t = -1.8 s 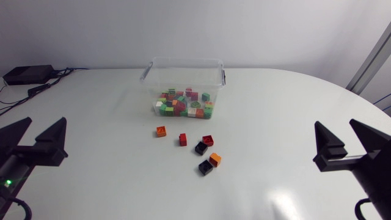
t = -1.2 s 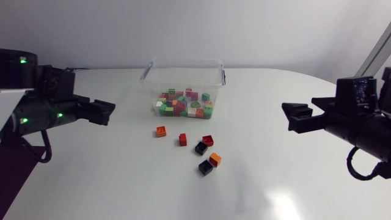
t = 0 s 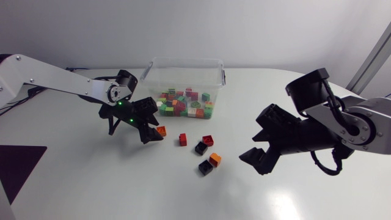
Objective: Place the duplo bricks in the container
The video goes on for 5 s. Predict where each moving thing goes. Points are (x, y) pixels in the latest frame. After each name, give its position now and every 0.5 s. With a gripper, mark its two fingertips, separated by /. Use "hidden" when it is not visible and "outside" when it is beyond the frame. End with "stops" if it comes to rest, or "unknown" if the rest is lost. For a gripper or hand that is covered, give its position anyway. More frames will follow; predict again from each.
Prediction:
orange duplo brick: (161, 131) (161, 135) (160, 134) (156, 104) (162, 69) (167, 71) (172, 98) stops
orange duplo brick: (215, 159) (215, 159) (215, 159) (215, 159) (216, 147) (214, 114) (205, 75) (192, 69) (188, 81) (198, 102) (200, 106)
robot's left gripper: (159, 127)/(163, 142) (161, 135)/(162, 144) (159, 138)/(160, 145) (152, 111)/(153, 120) (163, 69)/(168, 75) (156, 64)/(167, 70) (138, 53)/(157, 67) (157, 108)/(168, 131) (166, 127)/(171, 151) (178, 134)/(182, 156) (183, 132)/(186, 150)
robot's right gripper: (238, 162)/(253, 143) (229, 169)/(242, 150) (216, 167)/(226, 153) (213, 166)/(220, 157) (218, 152)/(222, 147) (213, 125)/(217, 121) (203, 82)/(208, 79) (191, 71)/(196, 69) (181, 65)/(195, 58) (204, 77)/(225, 65) (215, 121)/(234, 106)

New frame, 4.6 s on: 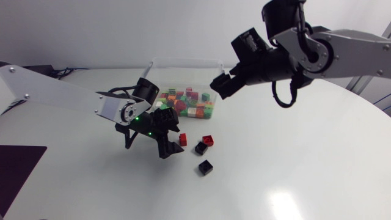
red duplo brick: (183, 139) (182, 139) (178, 132) (163, 96) (153, 67) (163, 64) (170, 64) (163, 98) (165, 99) (166, 100) (168, 100)
red duplo brick: (208, 141) (208, 141) (208, 141) (208, 141) (210, 140) (218, 134) (221, 113) (217, 97) (205, 101) (193, 105) (188, 106)
robot's left gripper: (179, 134)/(183, 155) (183, 135)/(186, 150) (180, 137)/(182, 145) (162, 98)/(165, 107) (155, 64)/(161, 73) (165, 66)/(172, 72) (172, 57)/(179, 62) (157, 60)/(175, 72) (140, 94)/(155, 116) (160, 121)/(170, 147) (180, 133)/(191, 155)
robot's right gripper: (208, 89)/(229, 76) (216, 128)/(234, 113) (210, 145)/(228, 133) (199, 142)/(216, 134) (206, 144)/(218, 140) (213, 136)/(221, 134) (215, 118)/(223, 115) (209, 88)/(218, 86) (190, 71)/(198, 69) (177, 69)/(195, 65) (217, 69)/(243, 63)

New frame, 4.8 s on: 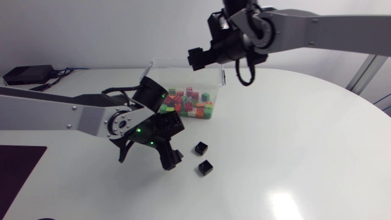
black duplo brick: (201, 148) (201, 148) (201, 148) (193, 138) (178, 116) (161, 82) (158, 67) (160, 81) (162, 90) stops
black duplo brick: (205, 167) (205, 167) (205, 167) (205, 167) (205, 167) (205, 168) (208, 162) (216, 118) (214, 74) (198, 67) (201, 93)
robot's left gripper: (173, 136)/(182, 161) (191, 134)/(205, 153) (193, 142)/(208, 155) (195, 151)/(203, 157) (170, 118)/(178, 123) (144, 82)/(153, 85) (151, 64)/(159, 67) (164, 59)/(173, 62) (148, 68)/(167, 76) (121, 76)/(144, 90) (103, 87)/(129, 104)
robot's right gripper: (192, 65)/(216, 59) (230, 96)/(255, 89) (241, 125)/(265, 115) (243, 148)/(263, 134) (216, 176)/(233, 158) (200, 173)/(215, 158) (205, 175)/(211, 169) (215, 130)/(222, 125) (205, 75)/(214, 71) (190, 68)/(198, 65) (181, 76)/(200, 68)

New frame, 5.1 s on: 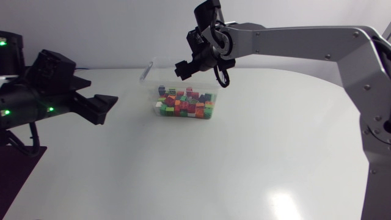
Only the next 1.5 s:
robot's left gripper: (93, 86)/(121, 103) (48, 81)/(85, 97) (27, 85)/(70, 103) (27, 103)/(70, 115)
robot's right gripper: (182, 74)/(202, 66) (231, 47)/(263, 36) (303, 60)/(346, 51) (335, 101)/(383, 93)

